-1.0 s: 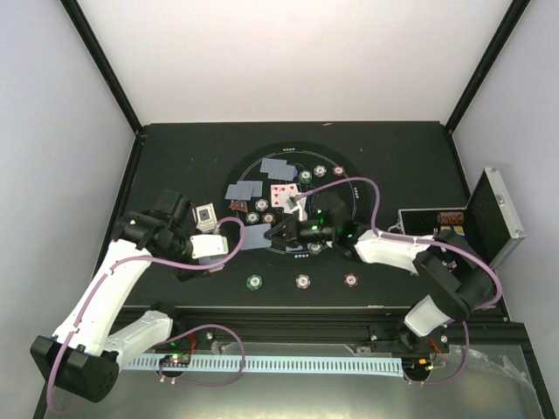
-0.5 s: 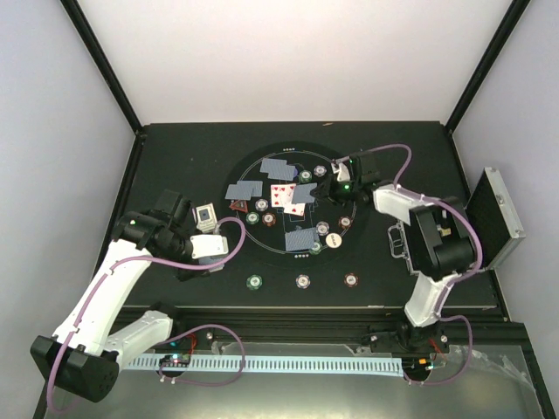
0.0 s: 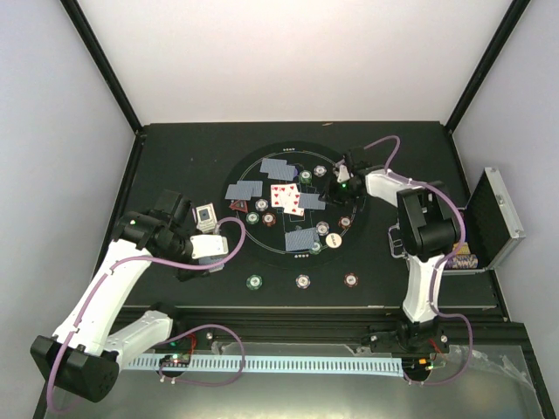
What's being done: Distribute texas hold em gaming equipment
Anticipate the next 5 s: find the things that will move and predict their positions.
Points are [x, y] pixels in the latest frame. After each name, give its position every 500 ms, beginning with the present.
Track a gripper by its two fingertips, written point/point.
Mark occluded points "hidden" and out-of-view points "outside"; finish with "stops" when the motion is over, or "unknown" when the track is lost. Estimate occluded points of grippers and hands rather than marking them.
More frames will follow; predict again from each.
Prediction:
blue-backed playing card: hidden hidden hidden hidden hidden hidden [242, 250] [294, 209] [315, 198] [317, 204] [317, 204]
robot's left gripper: [205, 252]/[208, 274] [205, 252]/[208, 274] [205, 253]/[208, 275] [206, 253]/[209, 275] [205, 253]/[208, 275] [205, 252]/[208, 274] [205, 254]/[207, 275] [203, 255]/[206, 276] [191, 249]/[198, 266] [192, 250]/[199, 266] [184, 232]/[196, 258]
robot's right gripper: [320, 199]/[327, 202] [292, 206]/[308, 210] [237, 248]/[250, 252] [214, 260]/[224, 264] [206, 262]/[214, 267] [224, 255]/[229, 259] [241, 255]/[241, 255] [298, 207]/[298, 207] [323, 199]/[325, 200] [326, 194]/[340, 202] [336, 181]/[362, 189]

